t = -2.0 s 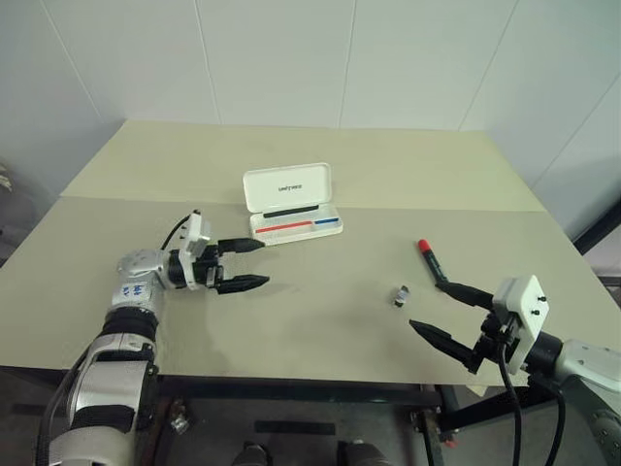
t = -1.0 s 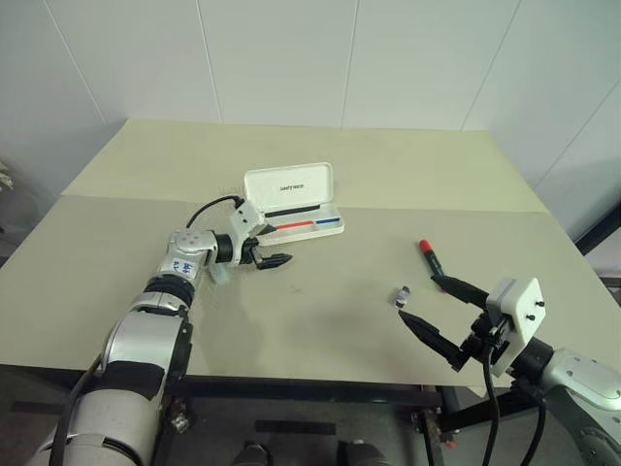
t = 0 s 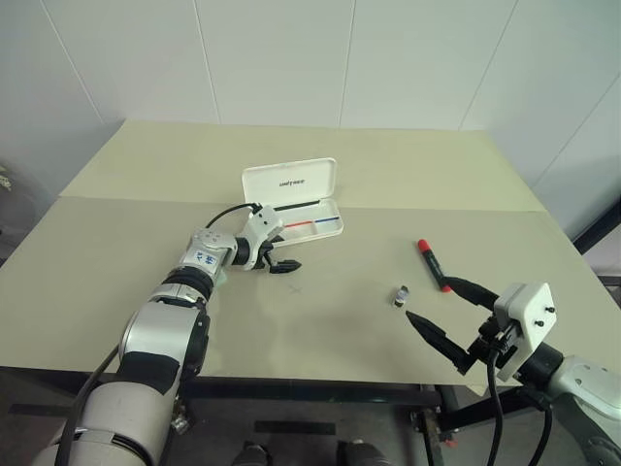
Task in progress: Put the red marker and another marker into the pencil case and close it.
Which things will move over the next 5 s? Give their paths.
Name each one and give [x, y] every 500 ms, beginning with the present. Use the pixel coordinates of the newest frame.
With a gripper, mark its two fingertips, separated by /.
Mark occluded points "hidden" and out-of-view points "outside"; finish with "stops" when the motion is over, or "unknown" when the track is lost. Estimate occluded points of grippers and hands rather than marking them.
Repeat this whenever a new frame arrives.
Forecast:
white pencil case: [292, 203] [296, 209] [289, 208] [295, 222] [304, 243] [314, 270] [317, 269] [316, 270] [316, 271] [315, 272] [310, 273]
left gripper: [284, 239]/[302, 265] [285, 244]/[293, 254] [287, 244]/[291, 249] [287, 258]/[289, 263] [286, 280]/[286, 285] [287, 308]/[286, 313] [298, 295]/[296, 318] [299, 289]/[296, 332] [300, 280]/[300, 323] [296, 266]/[297, 308] [271, 257]/[272, 300]
right gripper: [442, 278]/[406, 312] [439, 270]/[404, 305] [438, 264]/[404, 301] [442, 265]/[416, 305] [448, 267]/[434, 313] [450, 270]/[445, 320] [446, 267]/[440, 317] [441, 266]/[434, 315] [454, 257]/[428, 284] [461, 254]/[423, 266] [455, 269]/[415, 277]

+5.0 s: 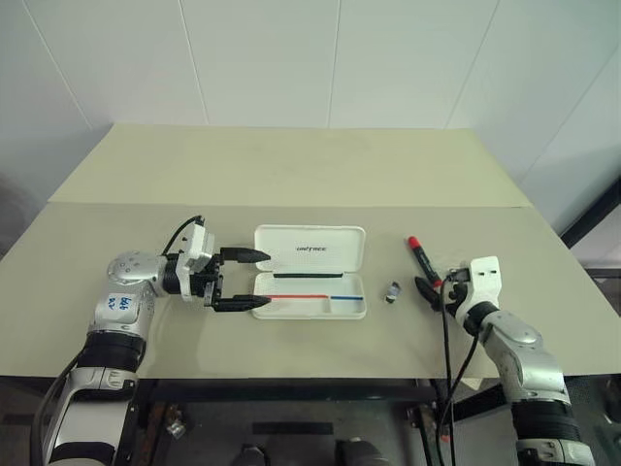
red-capped black marker: [425, 263] [432, 259] [425, 221] [324, 238] [302, 268] [298, 275] [300, 280] [301, 281] [303, 281] [307, 281] [312, 281]
green highlighter: hidden hidden hidden [196, 266] [196, 266] [196, 266] [196, 266] [198, 265] [200, 265] [207, 263] [213, 262]
left gripper: [271, 257]/[272, 300] [270, 255]/[269, 299] [269, 255]/[267, 299] [245, 245]/[248, 285] [237, 251]/[241, 291] [241, 252]/[244, 293] [246, 252]/[249, 293] [229, 234]/[249, 261] [199, 238]/[231, 244] [181, 250]/[219, 248] [187, 252]/[227, 249]
right gripper: [455, 269]/[415, 277] [443, 269]/[433, 271] [441, 234]/[428, 240] [346, 239]/[342, 252] [320, 261]/[319, 275] [316, 263]/[315, 285] [315, 257]/[314, 301] [353, 248]/[346, 298] [391, 247]/[386, 296] [392, 245]/[387, 293] [392, 245]/[384, 291]

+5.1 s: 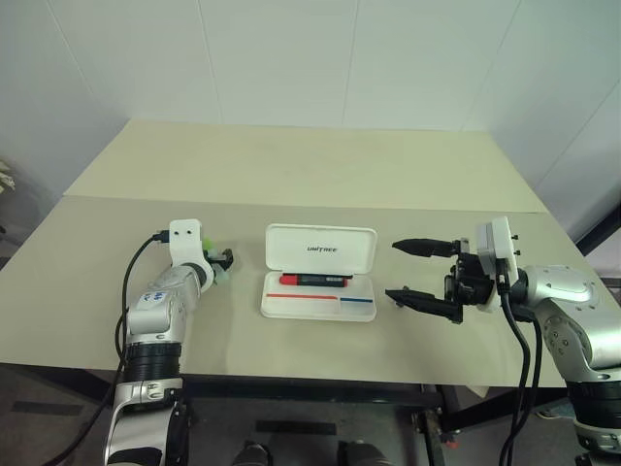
green highlighter: [213, 262] [211, 262] [229, 241] [254, 231] [294, 285] [302, 300] [303, 303] [305, 309] [304, 307] stops
left gripper: [189, 252]/[230, 249] [201, 254]/[220, 252] [225, 233]/[241, 237] [256, 221]/[269, 234] [301, 276]/[304, 295] [310, 290]/[312, 311] [313, 288]/[313, 314] [316, 286]/[314, 322] [311, 276]/[310, 316] [292, 242]/[292, 285] [253, 229]/[254, 270]
right gripper: [392, 245]/[384, 291] [392, 242]/[384, 289] [404, 253]/[400, 302] [416, 265]/[415, 316] [418, 268]/[412, 316] [422, 271]/[412, 318] [425, 271]/[414, 318] [429, 270]/[415, 316] [434, 265]/[413, 304] [441, 266]/[402, 283] [424, 280]/[383, 286]

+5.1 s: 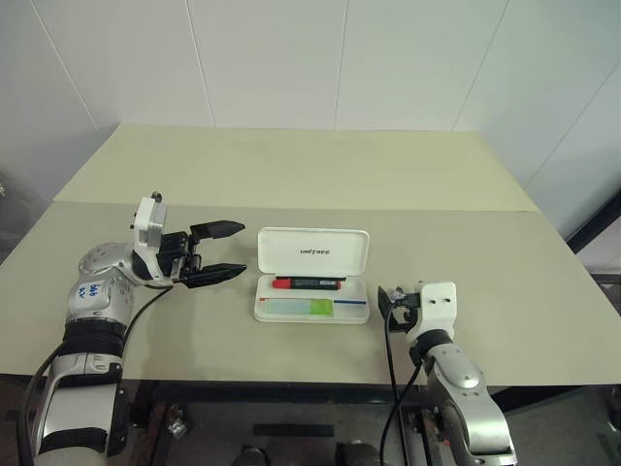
small eraser in a purple sleeve: [396, 297] [398, 295] [405, 284] [384, 288] [350, 303] [349, 305] [351, 307] [353, 309] stops
left gripper: [245, 226]/[246, 267] [244, 227]/[244, 268] [246, 225]/[245, 266] [250, 232]/[248, 273] [251, 242]/[248, 283] [244, 243]/[242, 285] [245, 230]/[246, 271] [246, 218]/[250, 257] [246, 203]/[253, 239] [248, 202]/[251, 218] [256, 210]/[258, 214]
right gripper: [421, 282]/[379, 286] [413, 289]/[388, 293] [413, 280]/[399, 284] [387, 283]/[378, 292] [350, 296]/[346, 310] [346, 296]/[344, 312] [363, 280]/[360, 307] [380, 264]/[376, 303] [408, 255]/[405, 306] [424, 254]/[416, 304] [434, 253]/[423, 301]

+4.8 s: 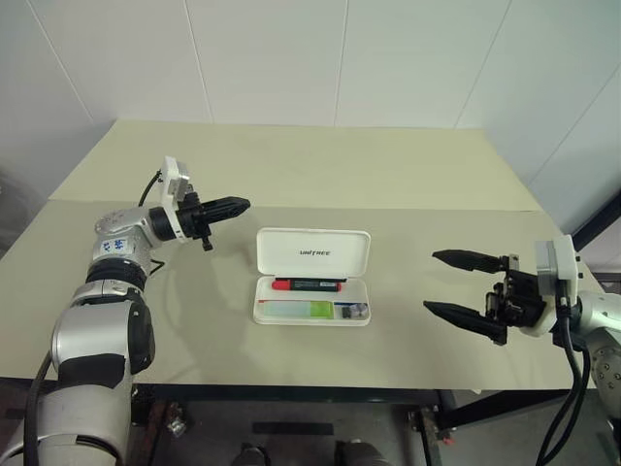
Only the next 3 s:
white pencil case: [312, 277] [316, 278] [317, 286] [317, 296] stops
left gripper: [249, 201]/[250, 205] [267, 224]/[269, 228] [277, 245]/[278, 249] [289, 265]/[288, 269] [300, 282]/[297, 285] [301, 272]/[299, 276] [301, 248]/[300, 251]
right gripper: [433, 253]/[423, 303] [435, 251]/[423, 299] [441, 251]/[429, 300] [440, 251]/[430, 301] [442, 260]/[435, 309] [443, 264]/[437, 312] [444, 265]/[439, 313]

